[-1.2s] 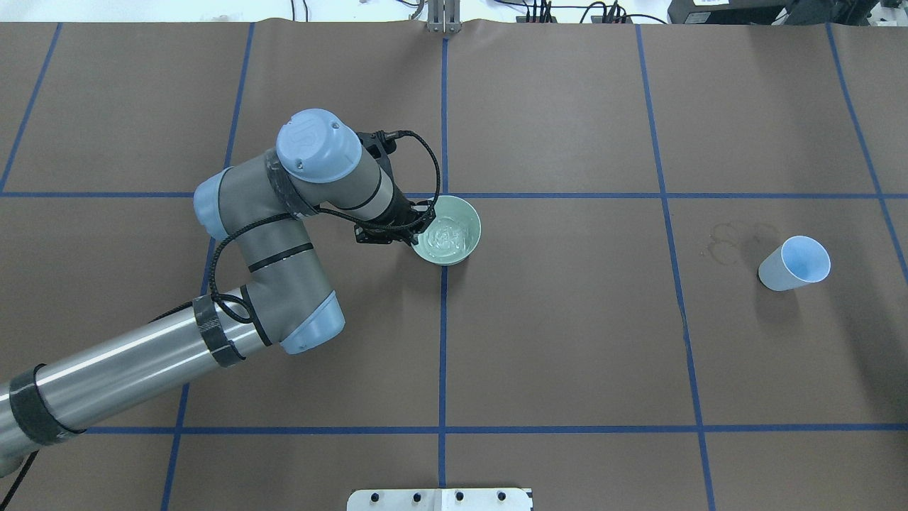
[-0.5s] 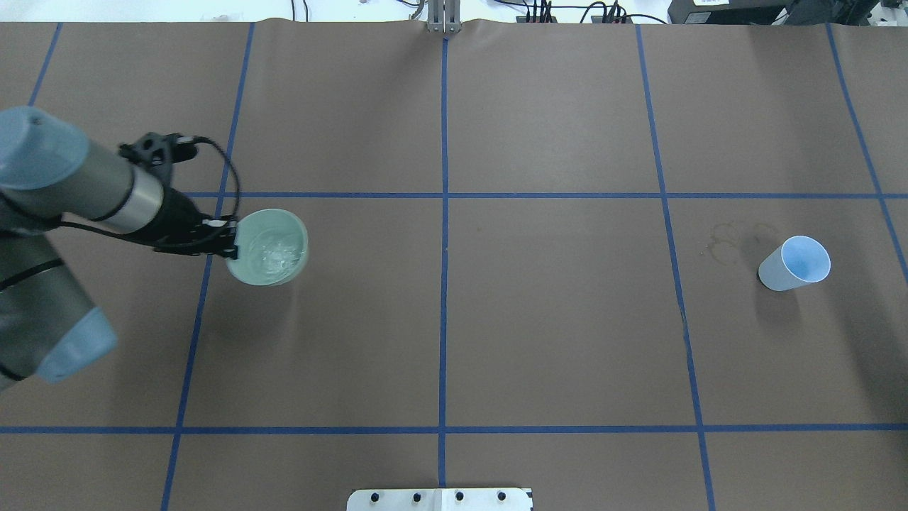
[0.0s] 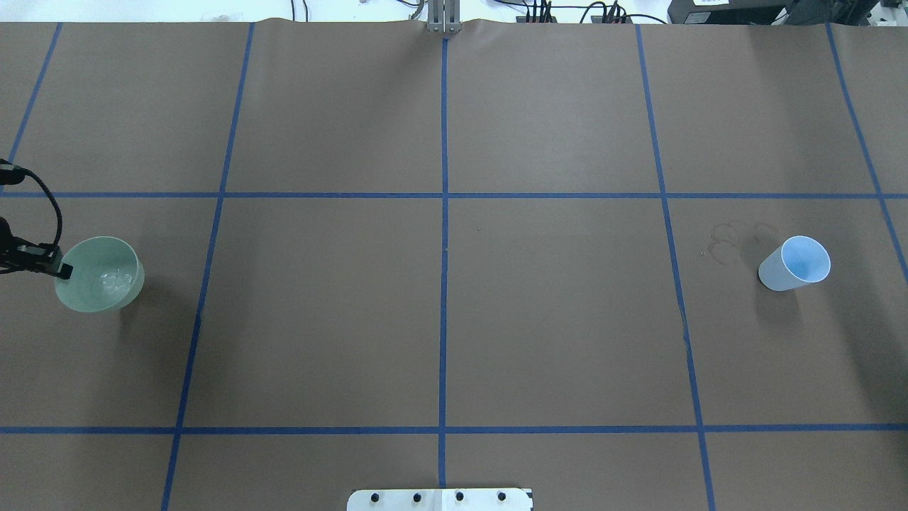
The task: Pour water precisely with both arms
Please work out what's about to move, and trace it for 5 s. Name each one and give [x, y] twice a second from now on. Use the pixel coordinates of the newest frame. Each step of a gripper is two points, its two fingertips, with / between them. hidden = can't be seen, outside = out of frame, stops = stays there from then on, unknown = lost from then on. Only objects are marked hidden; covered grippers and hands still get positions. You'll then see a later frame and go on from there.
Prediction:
pale green bowl: [99, 274] [75, 282] stops
robot's left gripper: [67, 273]/[68, 273] [38, 281]/[39, 281] [22, 271]/[37, 271] outside outside outside outside outside outside stops

